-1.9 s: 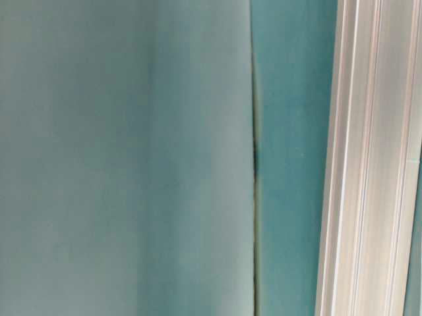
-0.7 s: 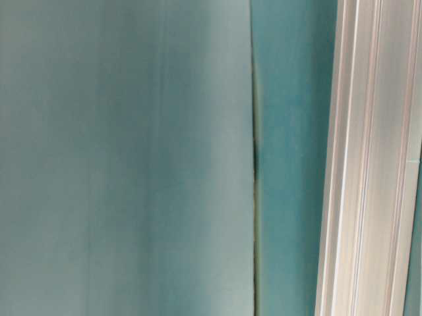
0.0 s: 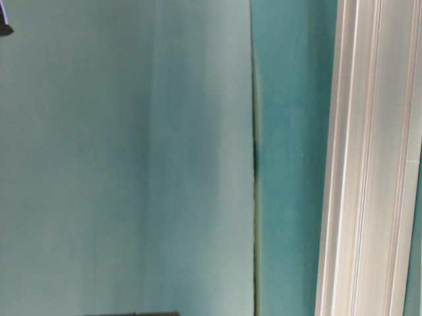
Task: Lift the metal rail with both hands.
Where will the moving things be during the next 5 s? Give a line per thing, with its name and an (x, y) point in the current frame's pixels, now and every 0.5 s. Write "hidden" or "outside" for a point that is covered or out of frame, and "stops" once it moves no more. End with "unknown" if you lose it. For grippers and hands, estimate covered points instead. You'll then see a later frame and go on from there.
silver metal rail: (372, 160) (372, 160) (372, 160) (372, 160) (372, 160) (372, 160) (371, 160) (371, 160) (360, 160) (274, 159) (114, 149)

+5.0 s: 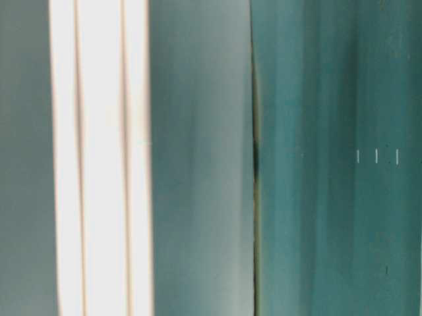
silver metal rail: (102, 148) hidden hidden hidden (92, 154) (189, 157) (275, 157) (316, 155) (350, 156) (365, 160) (369, 162)

